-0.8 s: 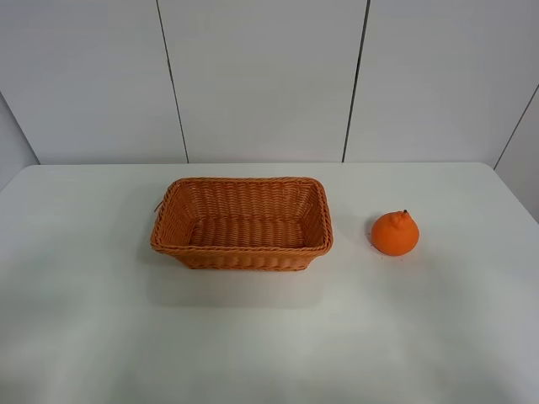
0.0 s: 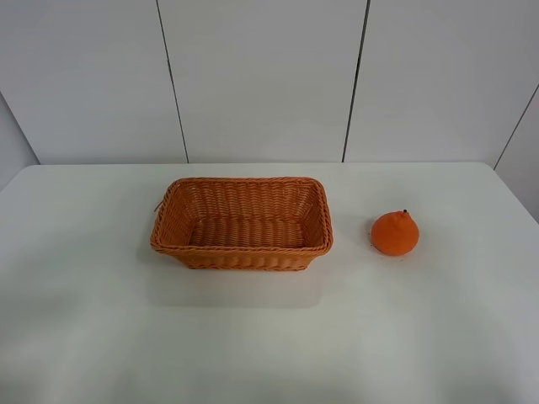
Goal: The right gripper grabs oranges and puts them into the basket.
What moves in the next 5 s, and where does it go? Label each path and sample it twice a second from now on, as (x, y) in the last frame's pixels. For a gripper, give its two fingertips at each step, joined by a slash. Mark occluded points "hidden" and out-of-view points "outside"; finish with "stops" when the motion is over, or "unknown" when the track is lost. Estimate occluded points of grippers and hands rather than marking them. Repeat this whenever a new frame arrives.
orange with stem knob: (395, 233) (395, 233) (395, 233) (395, 233) (399, 211) (407, 172) (396, 141) (315, 154) (259, 196) (255, 220) (255, 224)
black right gripper: outside outside (392, 202)/(446, 197) (379, 227)/(429, 222) (381, 218)/(422, 212) (397, 178)/(423, 171) (392, 146)/(408, 139) (312, 159)/(325, 151) (252, 204)/(269, 192) (236, 197)/(271, 181) (260, 160)/(307, 143)

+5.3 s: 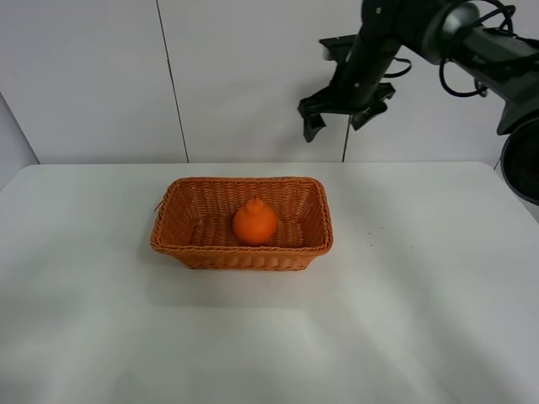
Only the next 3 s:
black right gripper: (308, 141)/(355, 130) (394, 135)/(444, 131) (424, 172)/(486, 169) (462, 232)/(524, 230) (510, 345)/(537, 347) outside outside

